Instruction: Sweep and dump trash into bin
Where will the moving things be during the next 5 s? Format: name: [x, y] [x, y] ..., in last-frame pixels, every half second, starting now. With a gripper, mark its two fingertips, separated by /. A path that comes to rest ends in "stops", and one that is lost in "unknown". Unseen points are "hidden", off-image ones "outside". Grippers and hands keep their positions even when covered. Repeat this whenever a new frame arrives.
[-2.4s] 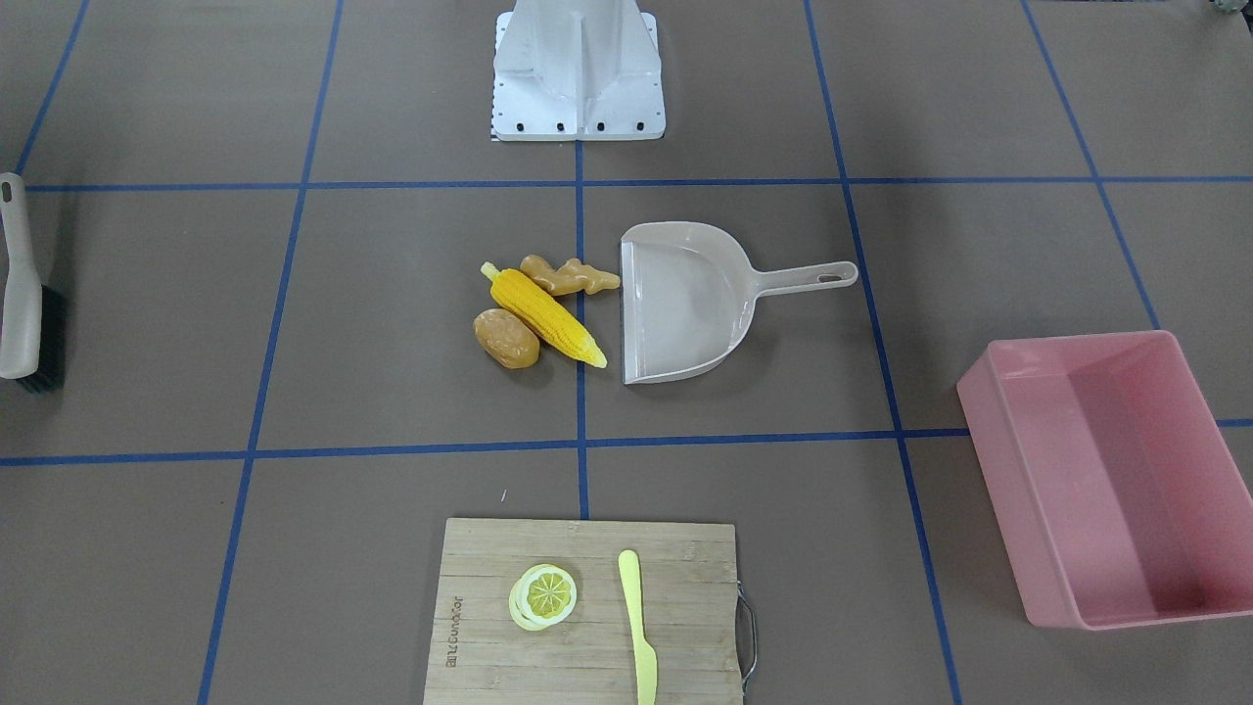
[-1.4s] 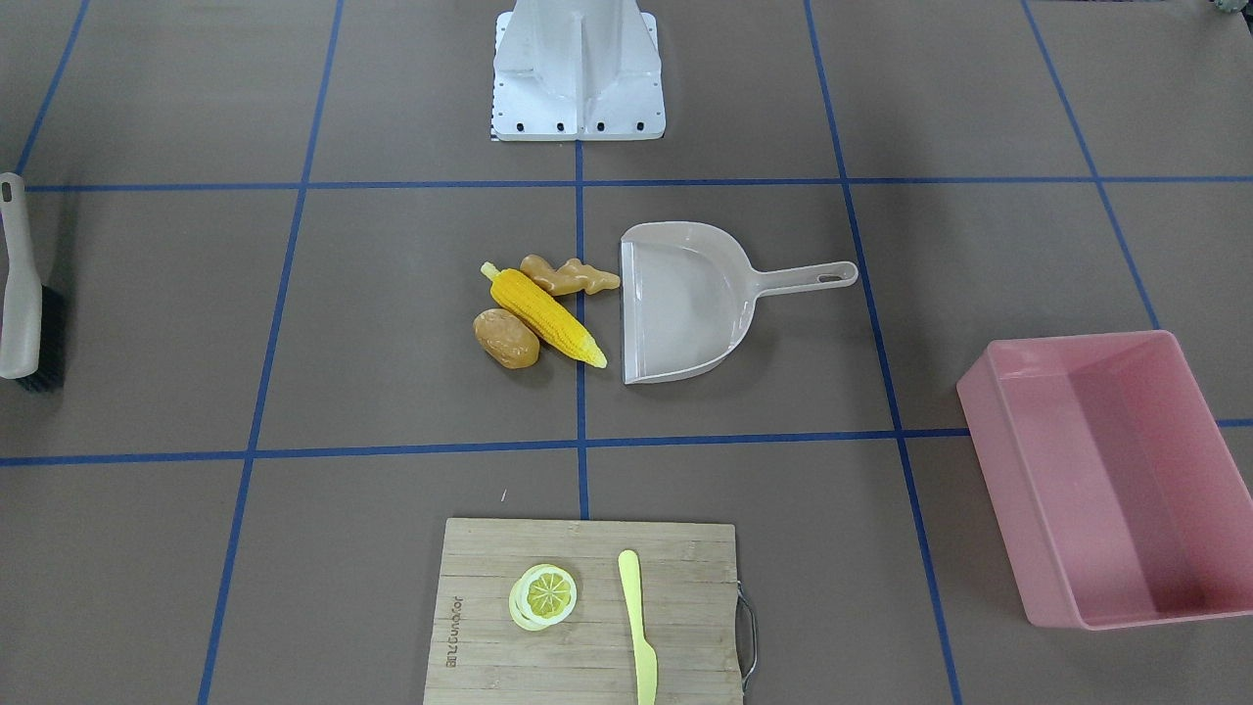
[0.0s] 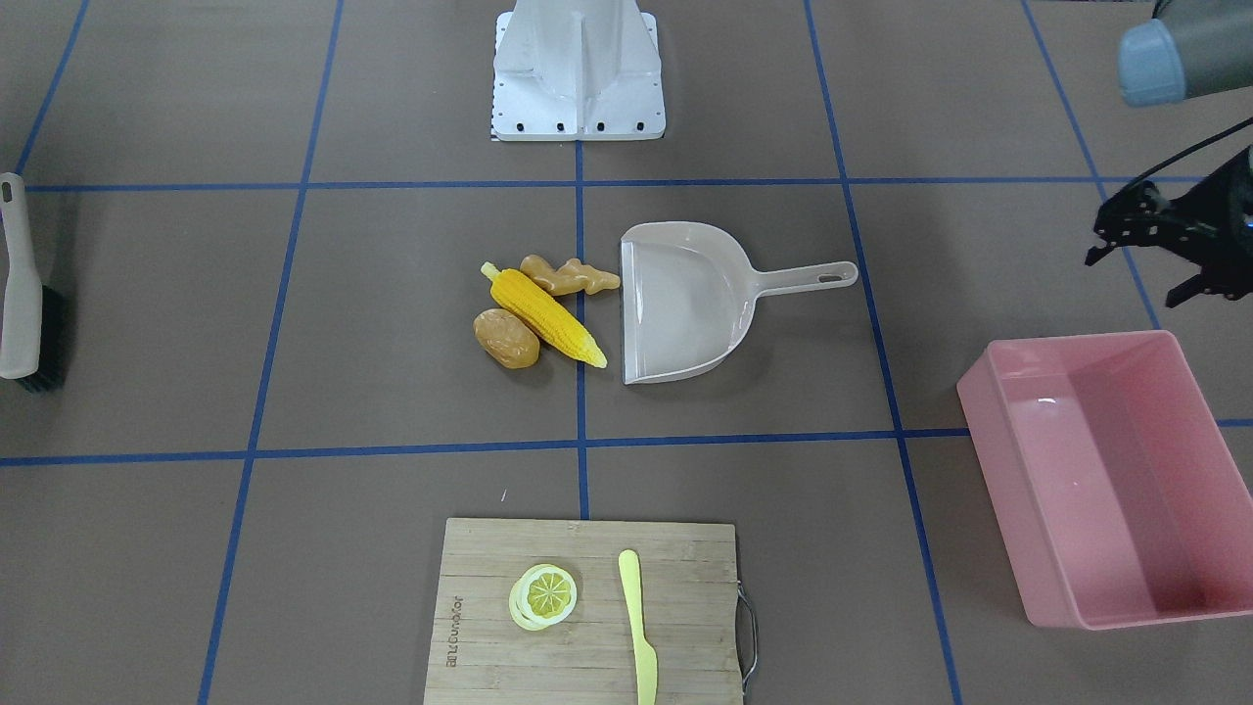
white brush with black bristles: [25, 298] [25, 298] [25, 298] [25, 298] [25, 298] [25, 298] [25, 298] [46, 297] [109, 295] [172, 292] [264, 282]
robot's left gripper: [1169, 297]/[1093, 260] [998, 320]/[936, 263] [922, 318]/[868, 253] [823, 300]/[787, 230] [796, 294]/[774, 223] [790, 288]/[774, 219] [795, 305]/[779, 239] [786, 310]/[769, 247] [782, 316]/[766, 257] [775, 314]/[759, 256] [771, 314]/[755, 257]
robot's right gripper: outside outside outside outside [20, 202]/outside [39, 206]/outside [44, 209]/outside [36, 215]/[12, 220] [54, 206]/[33, 212] [161, 198]/[141, 203] [325, 205]/[306, 208]

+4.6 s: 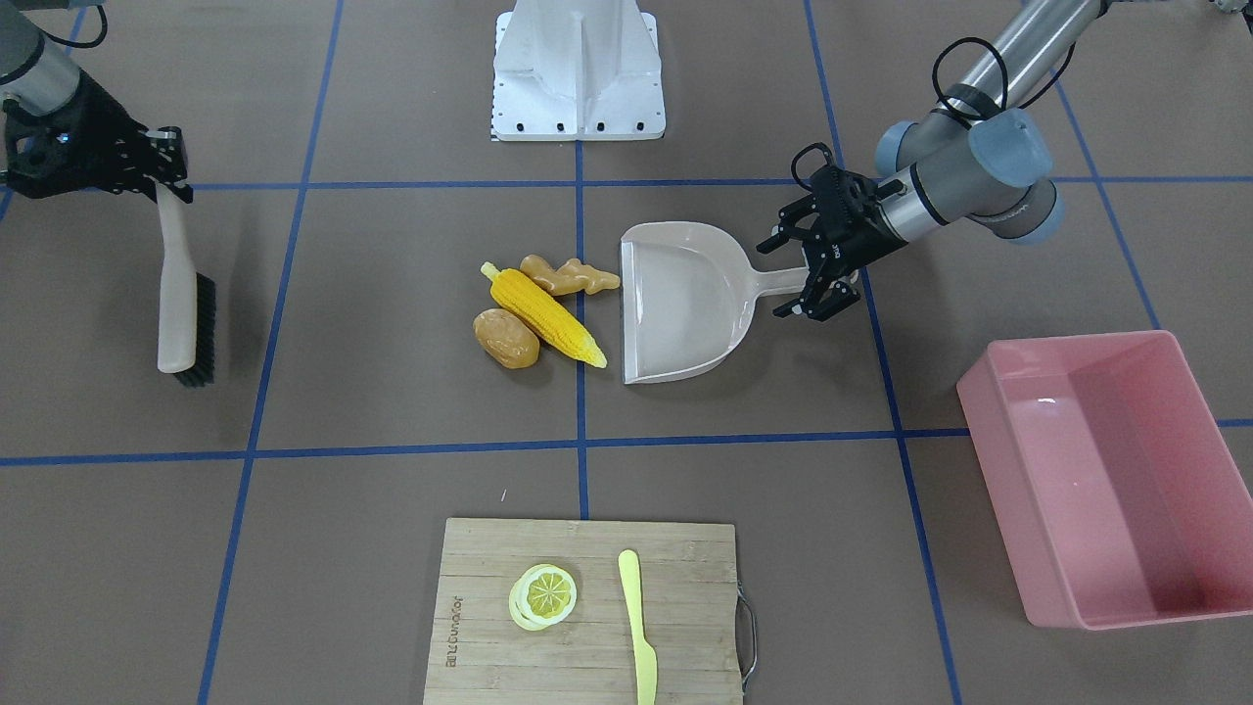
white brush with black bristles: [182, 292] [281, 281] [379, 269] [465, 260] [503, 258] [540, 257] [510, 268] [479, 278] [459, 305] [449, 346] [475, 362]
yellow corn cob: [546, 315] [546, 315] [546, 315] [551, 316] [574, 320] [597, 323] stops
brown potato: [507, 339] [508, 339] [508, 339] [513, 341] [529, 350] [546, 358] [529, 380] [512, 401] [505, 411] [508, 411] [534, 400]
ginger root: [568, 276] [568, 276] [568, 276] [570, 275] [579, 269] [587, 262] [593, 260] stops
robot's right gripper: [186, 198]/[166, 203] [352, 203]/[332, 206] [421, 182]/[402, 184] [459, 167]/[440, 170] [494, 172]/[476, 175] [533, 170]/[514, 173] [545, 176]/[527, 179] [484, 188]/[463, 192] [444, 190]/[423, 194] [412, 244]/[391, 249] [431, 280]/[412, 286]

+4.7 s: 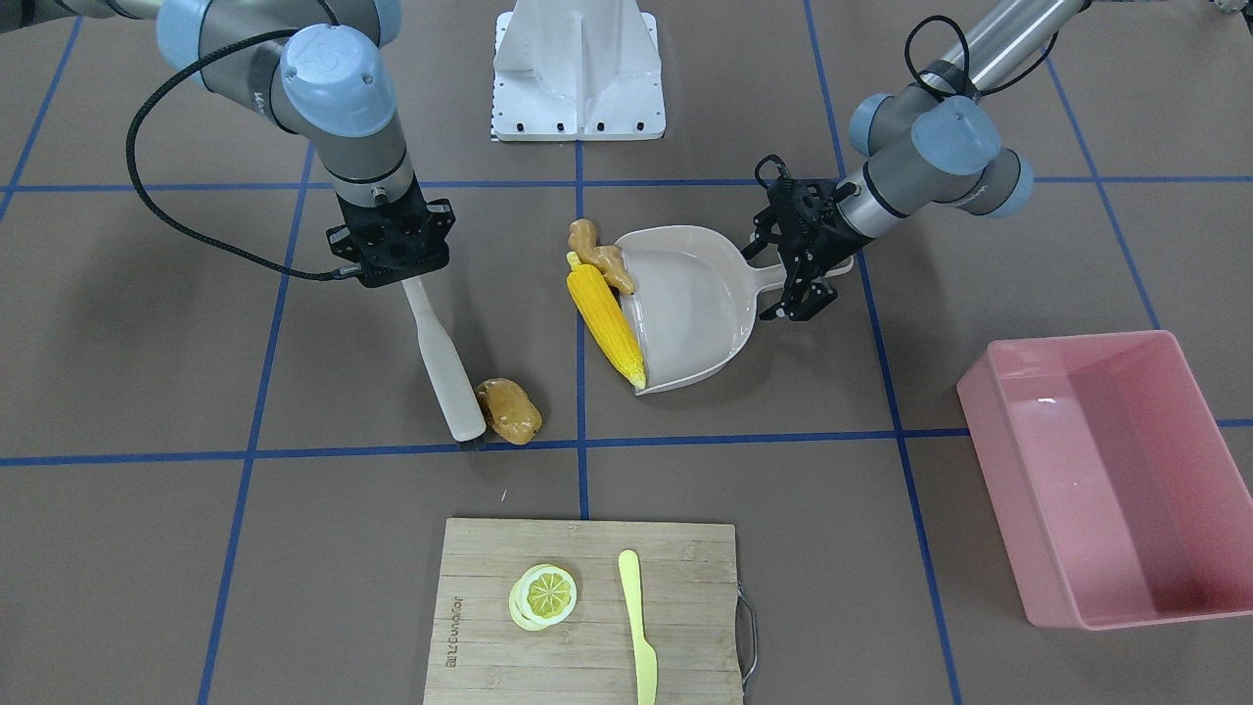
white brush with black bristles: [444, 364] [500, 360] [544, 354] [566, 346] [589, 338] [598, 321] [571, 279] [545, 237] [529, 204] [546, 204] [566, 215]
yellow corn cob: [607, 323] [607, 323] [610, 319] [618, 308] [626, 296] [632, 288] [631, 288] [629, 288] [630, 289] [637, 292] [647, 298]
brown potato: [509, 411] [554, 391] [592, 374] [618, 363] [645, 351] [664, 343] stops
robot's right gripper: [416, 261]/[396, 267] [455, 282]/[436, 289] [508, 251]/[491, 259] [543, 229]/[525, 238] [571, 223]/[553, 231] [544, 232]/[525, 240] [488, 180]/[468, 185] [505, 132]/[486, 133] [530, 98]/[511, 99] [542, 94]/[524, 95] [559, 112]/[541, 114]

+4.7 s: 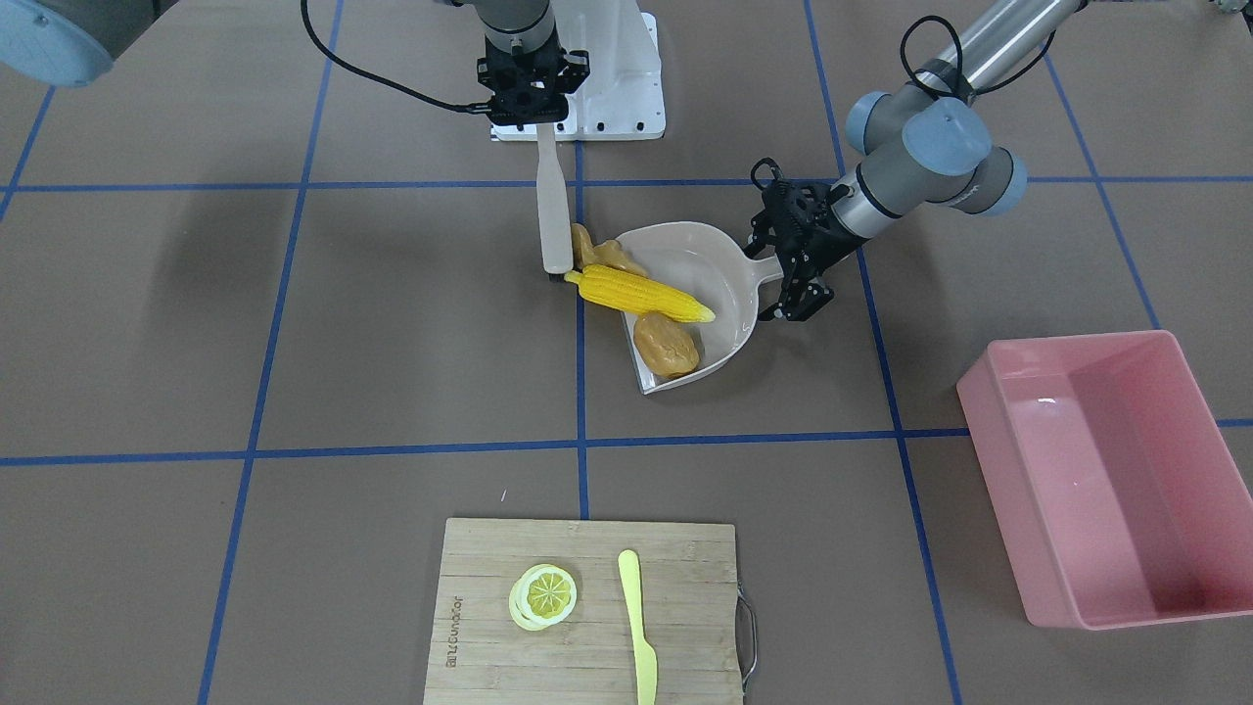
white brush with black bristles: [554, 204] [576, 225] [598, 246] [591, 242] [555, 213] [519, 184] [535, 187] [571, 202] [607, 220] [633, 228] [582, 199]
yellow corn cob: [640, 294] [652, 301] [664, 308] stops
robot's right gripper: [553, 101]/[534, 102] [569, 119]/[550, 121] [594, 134]/[575, 136] [586, 142]/[566, 144] [511, 102]/[490, 102] [512, 72]/[492, 71] [535, 68]/[516, 67] [571, 92]/[552, 92] [613, 109]/[594, 109] [651, 117]/[631, 117] [611, 101]/[591, 100]

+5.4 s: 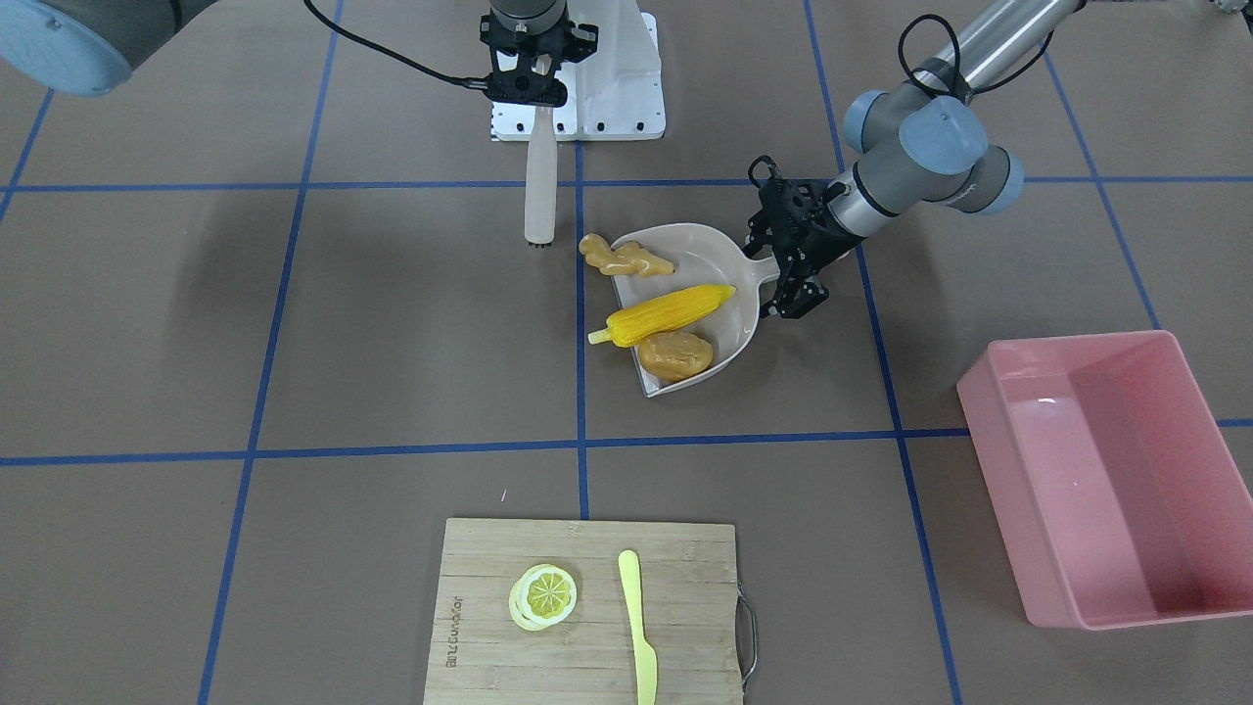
white brush with black bristles: [540, 174] [546, 173] [552, 172] [558, 170] [565, 182] [573, 195] [576, 207] [558, 218] [539, 228] [554, 241] [587, 255]
ginger root: [624, 257] [615, 264] [605, 272] [596, 280] [603, 286] [612, 292] [619, 298] [620, 302] [620, 306] stops
robot's left gripper: [756, 317]/[737, 264] [745, 308]/[735, 278] [742, 303]/[736, 284] [743, 303]/[737, 284] [751, 305]/[744, 280] [753, 304]/[745, 279] [757, 306]/[750, 285] stops
robot's right gripper: [557, 62]/[538, 60] [587, 60]/[569, 58] [640, 72]/[621, 70] [590, 58]/[570, 54] [538, 67]/[518, 64] [560, 70]/[540, 67] [604, 99]/[584, 96] [650, 113]/[629, 110] [580, 114]/[560, 110] [578, 141]/[558, 137] [624, 139]/[605, 135]

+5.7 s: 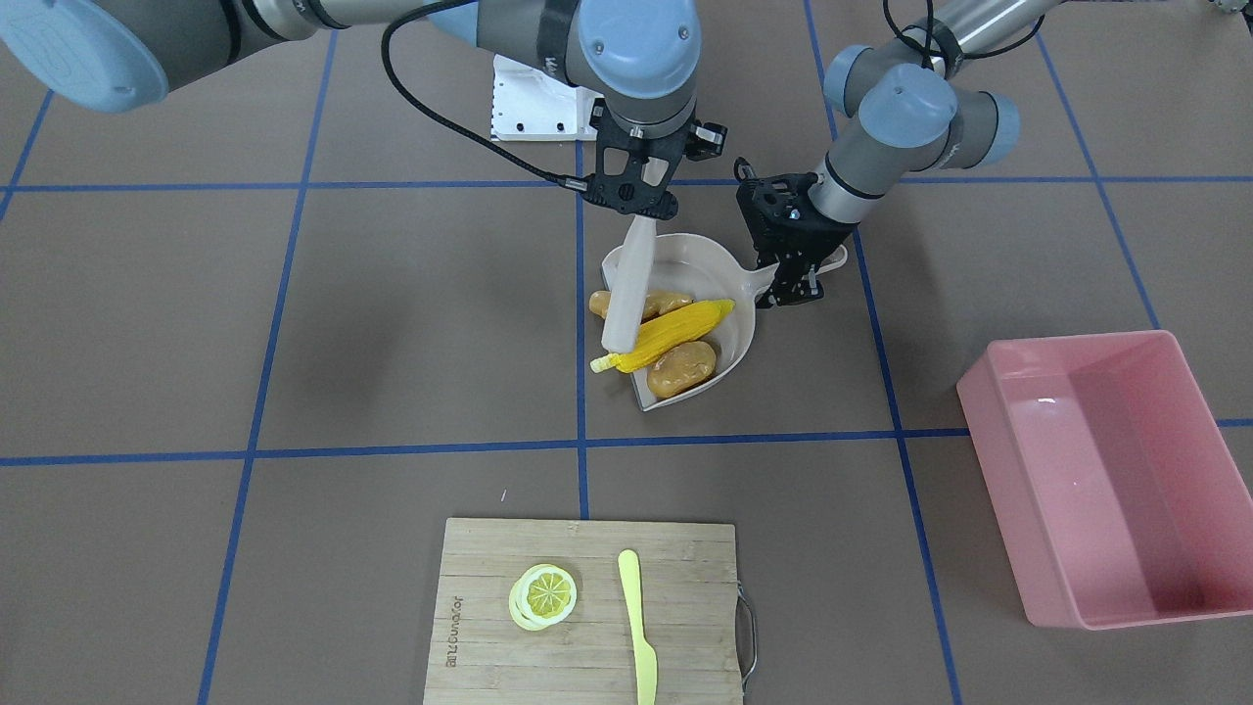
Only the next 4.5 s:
white brush with black bristles: [632, 274] [494, 303] [356, 332] [225, 336] [95, 332] [2, 329] hidden hidden hidden [23, 309]
white dustpan: [691, 311] [686, 302] [681, 292] [717, 313] [764, 343] [817, 376] [882, 416] [946, 414] [1010, 405] [1067, 398]
yellow corn cob: [666, 333] [659, 324] [652, 315] [676, 325] [710, 341] [751, 367] [812, 419] [919, 429] [1033, 433] [1134, 437]
brown potato: [681, 368] [675, 358] [669, 349] [709, 355] [762, 365] [821, 381] [893, 412] [965, 404] [1036, 391] [1100, 380]
ginger root: [638, 305] [632, 295] [626, 284] [645, 297] [672, 315] [704, 345] [749, 405] [870, 431] [1001, 454] [1118, 474]
robot's left gripper: [761, 308]/[753, 288] [757, 302]/[750, 283] [752, 292]/[745, 272] [773, 282]/[764, 262] [854, 325]/[837, 308] [882, 334]/[860, 317] [924, 352]/[893, 338] [969, 359]/[936, 349] [988, 344]/[961, 340] [1029, 322]/[1011, 324]
robot's right gripper: [673, 150]/[652, 145] [549, 160]/[526, 155] [388, 210]/[365, 206] [225, 230]/[200, 230] [72, 237]/[46, 239] [0, 208]/outside outside outside [36, 217]/[15, 219] [38, 217]/[18, 219]

